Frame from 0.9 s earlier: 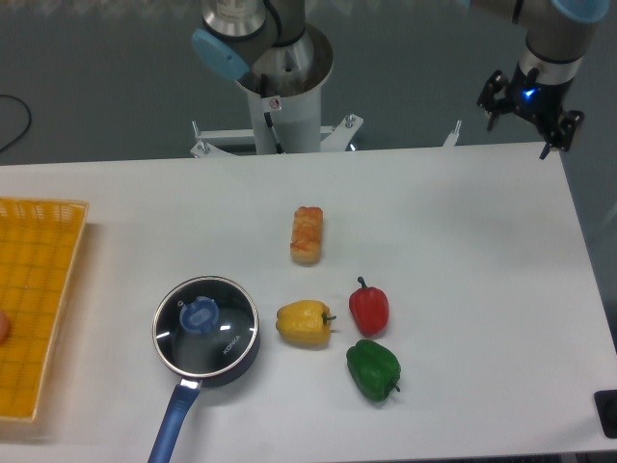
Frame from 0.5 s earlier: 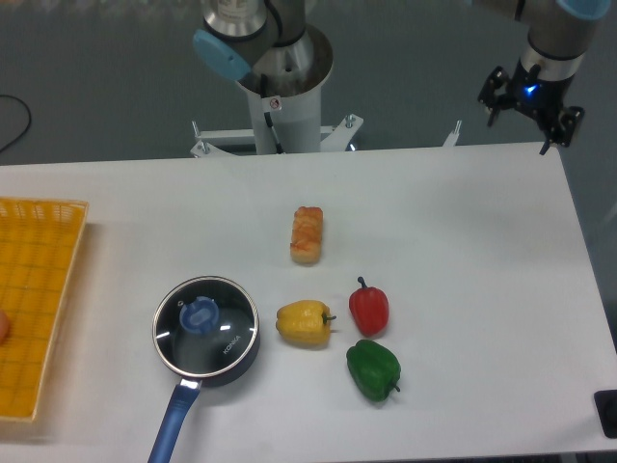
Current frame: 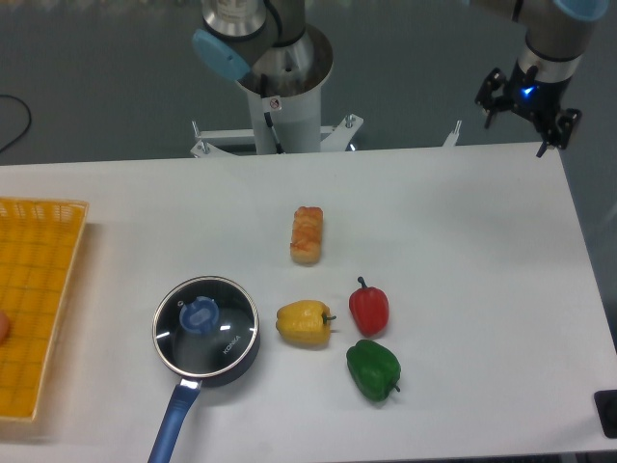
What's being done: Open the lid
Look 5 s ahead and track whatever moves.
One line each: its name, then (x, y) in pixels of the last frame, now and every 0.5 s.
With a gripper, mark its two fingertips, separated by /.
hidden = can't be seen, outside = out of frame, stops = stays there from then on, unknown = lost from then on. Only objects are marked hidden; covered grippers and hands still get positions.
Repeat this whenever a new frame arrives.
gripper: (540, 151)/(491, 125) (505, 172)/(456, 147) (446, 203)/(397, 177) (346, 240)/(299, 211) (255, 270)/(217, 233) (216, 300)/(183, 261) (213, 316)/(181, 276) (213, 323)/(182, 284) (215, 333)/(184, 293) (219, 339)/(189, 299) (214, 339)/(186, 301)

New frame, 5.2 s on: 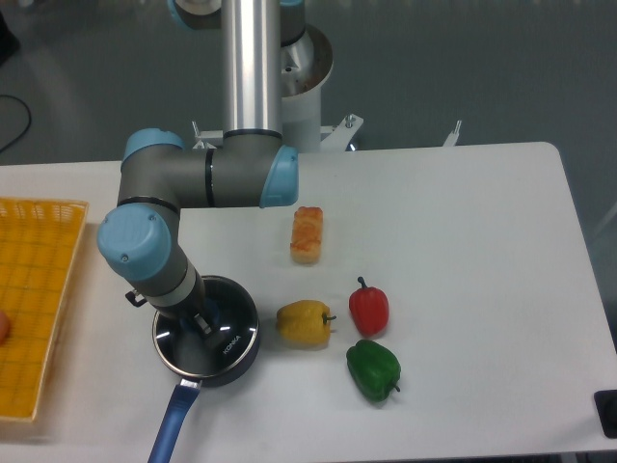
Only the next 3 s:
glass pot lid with blue knob: (205, 326) (206, 325) (203, 321) (206, 308) (258, 288) (323, 266) (385, 247)
gripper: (213, 337)/(188, 304) (212, 334)/(192, 307) (210, 330)/(191, 306) (208, 320)/(190, 297) (252, 292)/(231, 269) (330, 266)/(308, 244) (401, 250)/(379, 227)

